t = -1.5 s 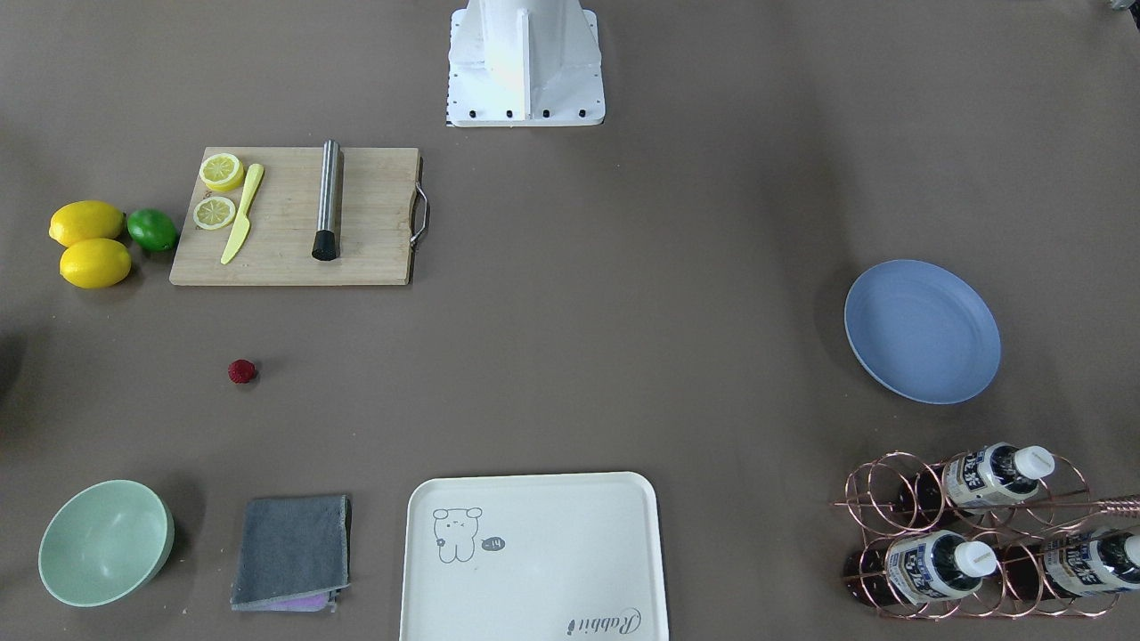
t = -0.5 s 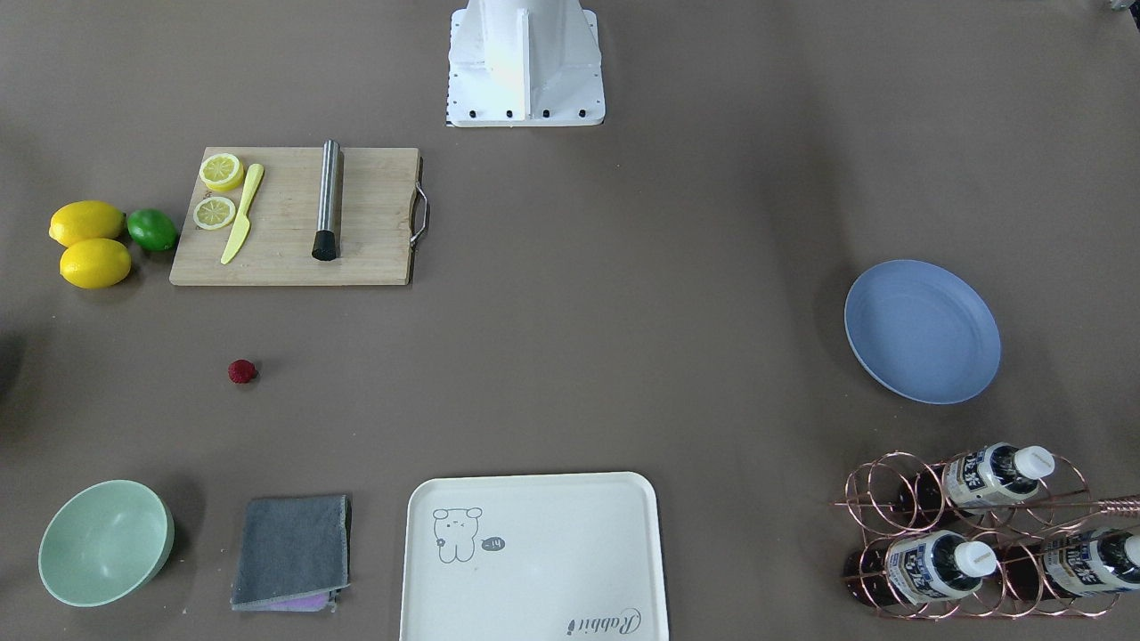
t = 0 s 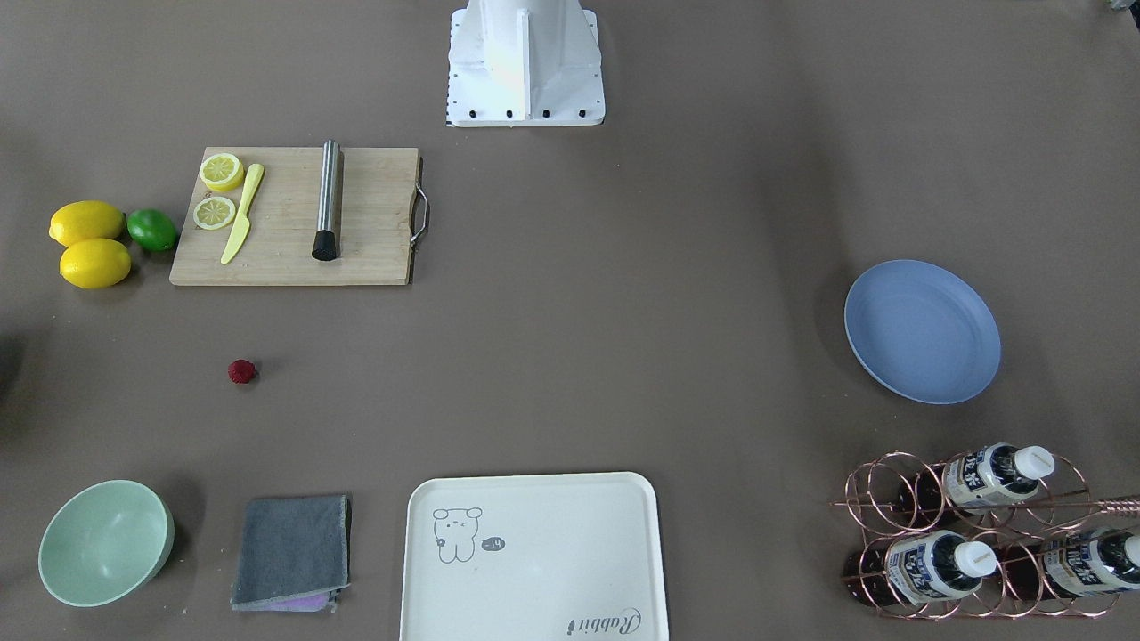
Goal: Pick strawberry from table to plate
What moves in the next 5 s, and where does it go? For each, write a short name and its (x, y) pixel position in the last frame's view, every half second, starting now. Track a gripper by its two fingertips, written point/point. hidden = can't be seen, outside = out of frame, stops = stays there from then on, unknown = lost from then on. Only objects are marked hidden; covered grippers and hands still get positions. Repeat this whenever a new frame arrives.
blue plate: (923, 331) (923, 331) (923, 331) (923, 331) (923, 331) (923, 331) (923, 331) (923, 331) (916, 329) (904, 326) (804, 331)
robot's left gripper: outside outside outside outside outside/(1119, 291) (1080, 342)/(1021, 330) (1042, 345)/(988, 333) (1015, 343)/(980, 335) (1000, 341)/(975, 334) (979, 336)/(978, 335) (940, 329)/(939, 328)
robot's right gripper: outside outside outside outside (5, 291)/outside (75, 296)/outside (85, 296)/(4, 314) (92, 301)/(12, 319) stops

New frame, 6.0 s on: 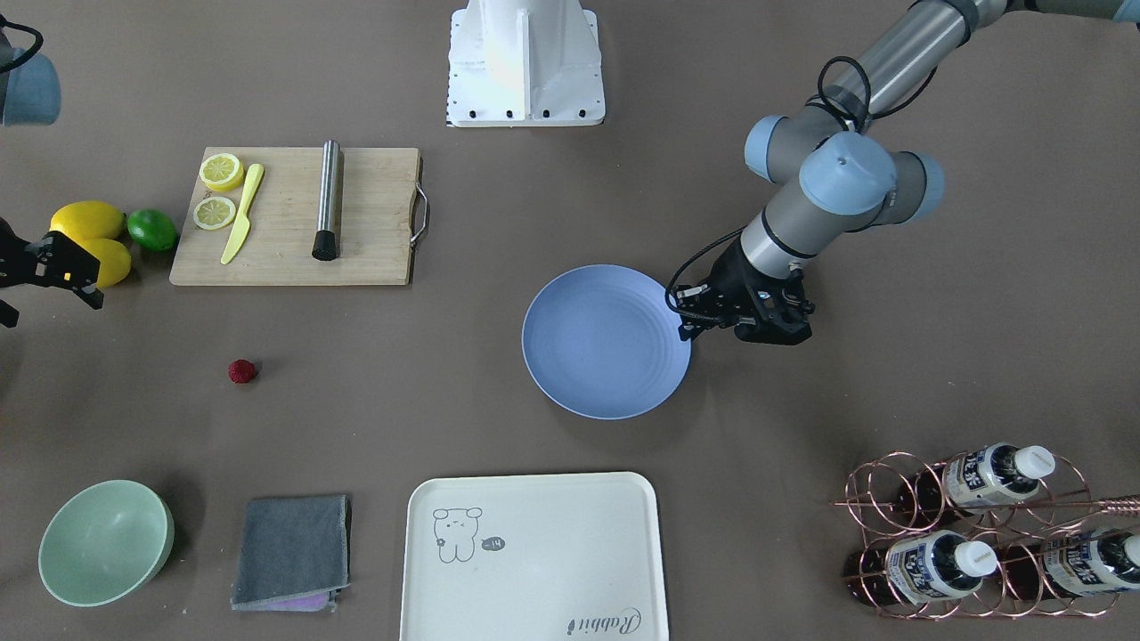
blue plate: (606, 342) (580, 338) (555, 334) (536, 331) stops
red strawberry: (242, 370) (242, 370) (242, 370) (242, 370) (242, 370) (242, 370) (242, 370) (244, 370) (250, 370) (288, 364) (350, 353)
robot's left gripper: (688, 332)/(687, 332) (628, 322)/(627, 322) (621, 319)/(611, 318) (725, 327)/(670, 319) (908, 324)/(845, 310) (1041, 302)/(976, 283) (1054, 300)/(989, 281) (1061, 300)/(995, 281) (1067, 301)/(1001, 283) outside/(1088, 282) outside
robot's right gripper: (97, 304)/(18, 321) (96, 305)/(17, 320) (105, 308)/(28, 324) (169, 320)/(93, 339) (241, 355)/(168, 367) (259, 374)/(188, 383) (265, 373)/(199, 379) (264, 376)/(218, 378) (257, 377)/(234, 377) (300, 376)/(276, 375) (390, 353)/(367, 352)

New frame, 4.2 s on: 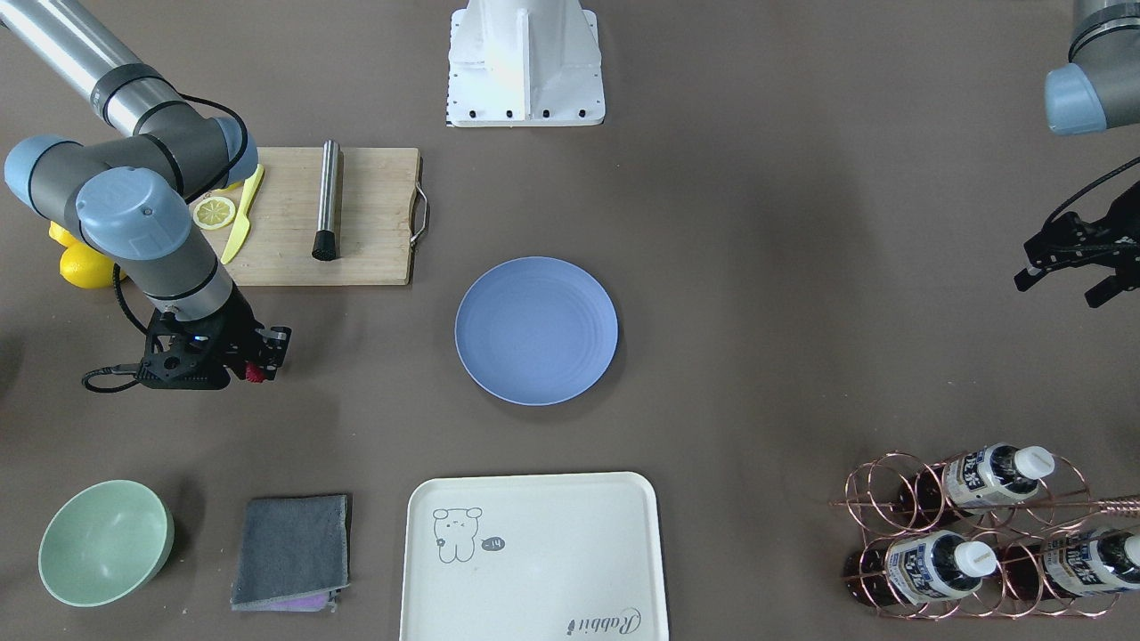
red strawberry: (253, 370) (315, 359) (400, 341) (524, 312) (527, 322) stops
robot's left gripper: (1087, 302)/(1020, 286) outside outside outside outside outside outside outside outside outside outside
robot's right gripper: (269, 377)/(246, 376) (330, 370)/(307, 369) (447, 333)/(425, 332) (536, 319)/(514, 317) (540, 333)/(518, 331) (544, 339)/(522, 337) (545, 335)/(523, 333) (557, 336)/(507, 332) (542, 352)/(475, 349) (370, 360)/(291, 363) (77, 333)/outside

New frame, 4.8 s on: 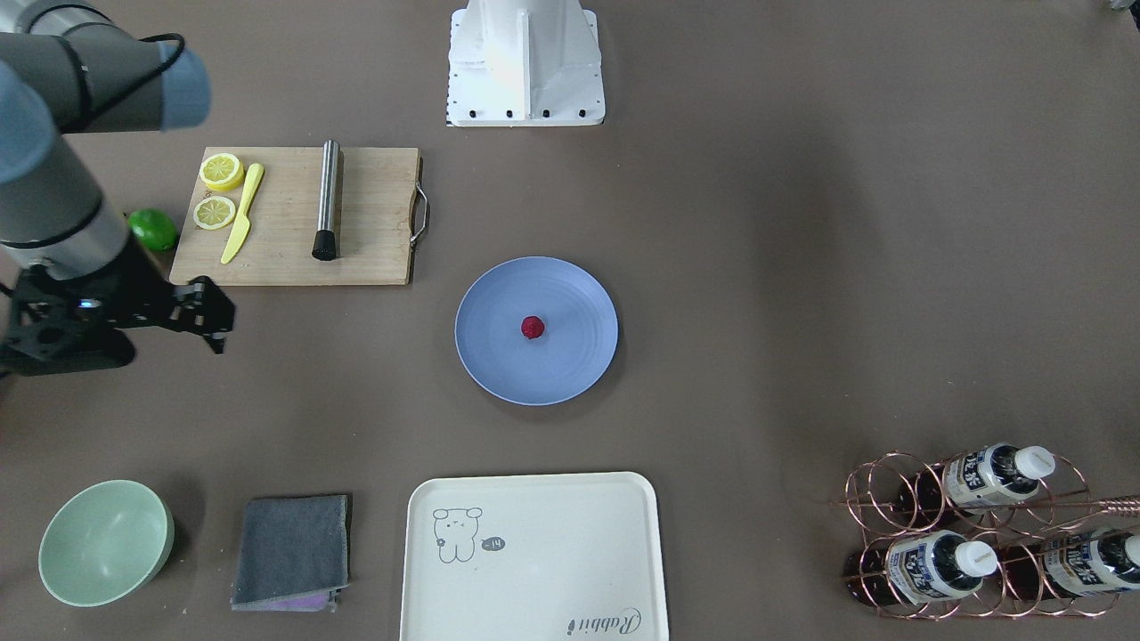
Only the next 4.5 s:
robot's right gripper: (220, 348)/(131, 356) outside outside outside outside outside outside stops

